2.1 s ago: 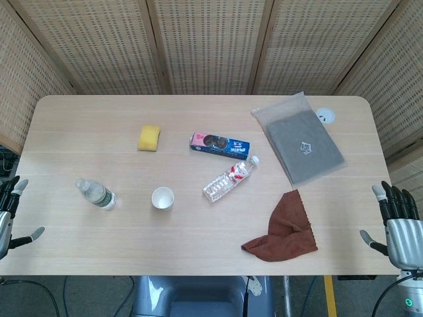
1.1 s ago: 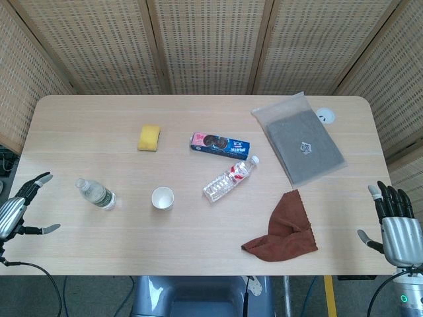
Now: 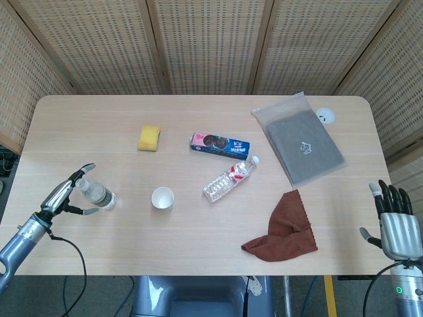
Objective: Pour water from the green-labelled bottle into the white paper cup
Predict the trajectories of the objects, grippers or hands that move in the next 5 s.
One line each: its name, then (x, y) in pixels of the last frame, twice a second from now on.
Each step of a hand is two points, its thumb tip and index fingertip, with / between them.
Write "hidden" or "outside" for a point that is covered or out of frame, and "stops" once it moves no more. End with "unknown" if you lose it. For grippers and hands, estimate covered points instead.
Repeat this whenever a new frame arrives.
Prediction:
green-labelled water bottle: (98, 195) (98, 195) (100, 195) (101, 193) (100, 185) (103, 177) (110, 176) (118, 176) (122, 177) (125, 178) (127, 177)
left robot hand: (98, 209)/(95, 165) (106, 207)/(101, 164) (111, 208)/(110, 170) (112, 201)/(112, 184) (111, 193)/(112, 178) (112, 187)/(116, 170) (117, 187)/(124, 168) (122, 188)/(131, 168) (123, 188)/(133, 168) stops

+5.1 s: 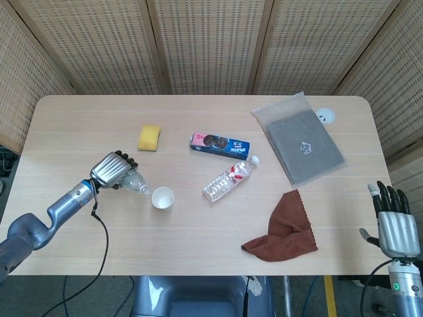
green-labelled water bottle: (127, 177) (128, 177) (128, 176) (127, 175) (127, 174) (129, 175) (129, 175) (126, 176) (114, 175) (116, 178) (122, 183)
left robot hand: (124, 187)/(137, 168) (125, 187)/(138, 168) (127, 187)/(140, 168) (125, 186)/(139, 167) (127, 186)/(140, 165) (128, 186)/(141, 166) (128, 187)/(139, 166) (127, 187)/(134, 166) (125, 185)/(125, 167) (129, 181)/(128, 171) (133, 185)/(132, 176)

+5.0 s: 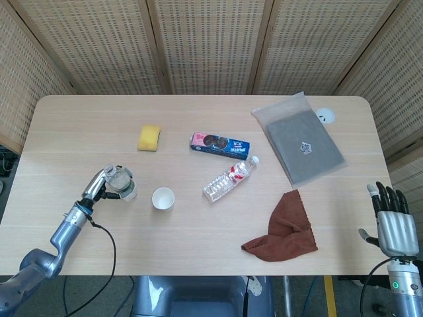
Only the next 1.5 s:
left robot hand: (133, 185)/(132, 176) (137, 188)/(135, 178) (135, 188)/(132, 163) (111, 190)/(107, 150)

